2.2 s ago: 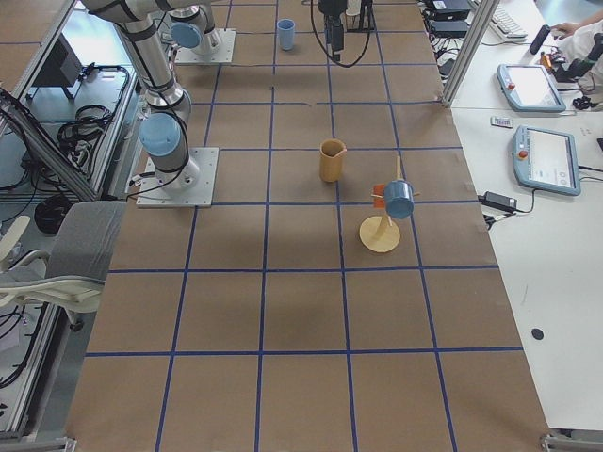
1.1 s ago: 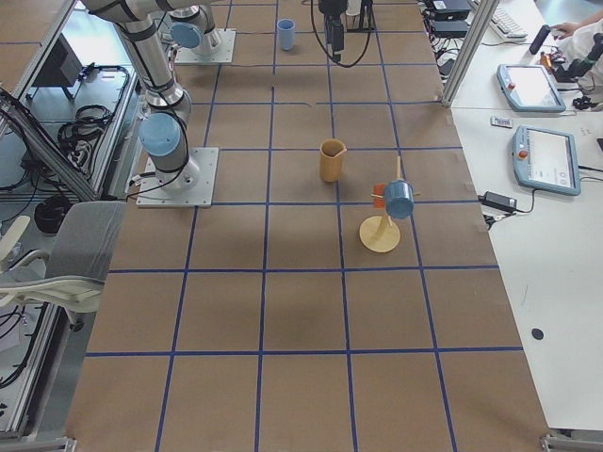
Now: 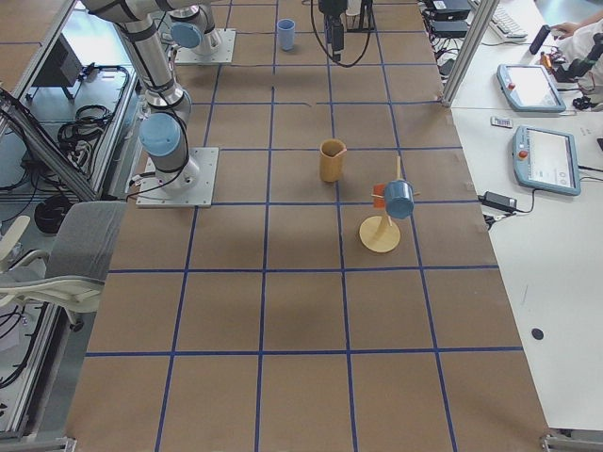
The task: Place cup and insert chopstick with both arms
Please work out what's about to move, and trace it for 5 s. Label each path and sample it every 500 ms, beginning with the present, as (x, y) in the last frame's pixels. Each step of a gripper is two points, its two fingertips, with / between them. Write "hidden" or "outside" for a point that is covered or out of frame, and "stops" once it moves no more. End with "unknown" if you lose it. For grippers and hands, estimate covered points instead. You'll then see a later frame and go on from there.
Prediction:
light blue cup: (285, 34) (285, 34) (285, 34) (285, 34) (285, 34) (285, 34) (291, 33) (303, 32) (314, 30) (323, 49) hidden
left gripper: outside outside outside outside outside outside (292, 37)/(292, 28) (304, 33)/(305, 25) (317, 30)/(317, 22) (327, 49)/(327, 41) (330, 67)/(330, 59)
right gripper: (336, 61)/(336, 52) (342, 62)/(344, 53) (348, 63)/(352, 54) (354, 64)/(360, 55) (350, 92)/(366, 87) (346, 121)/(372, 120) (343, 138)/(373, 138) (342, 142)/(368, 140) (340, 146)/(363, 142) (338, 150)/(358, 147) (337, 152)/(353, 149)

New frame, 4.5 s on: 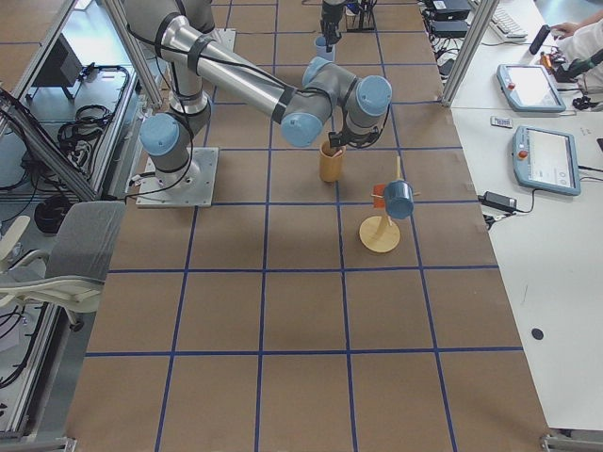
light blue cup: (324, 51) hidden hidden hidden hidden hidden (330, 89) stops
pink chopstick: (334, 159) (334, 159) (334, 159) (334, 159) (334, 159) (333, 154) (333, 141) (337, 99) (342, 68) (345, 65) (339, 66)
left gripper: (328, 51)/(328, 42) (330, 68)/(330, 60) (331, 83)/(331, 74) (328, 54)/(328, 46) (326, 30)/(326, 23) outside outside outside outside outside outside
right gripper: (337, 151)/(358, 148) (337, 152)/(352, 149) (337, 153)/(347, 151) (338, 152)/(345, 151) (339, 151)/(344, 150) (338, 144)/(343, 143) (337, 129)/(342, 128) (338, 84)/(342, 83) (340, 50)/(343, 49) (343, 47)/(345, 45) (337, 49)/(339, 46)

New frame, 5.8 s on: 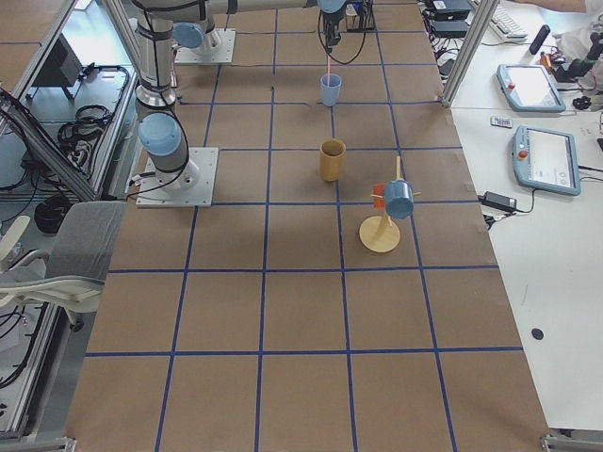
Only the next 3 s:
pink chopstick: (329, 68) (326, 73) (324, 77) stops
right gripper: (329, 52)/(329, 48) (332, 57)/(333, 51) (336, 62)/(336, 55) (340, 65)/(342, 56) (349, 61)/(351, 53) (350, 57)/(352, 49) (337, 54)/(337, 45)

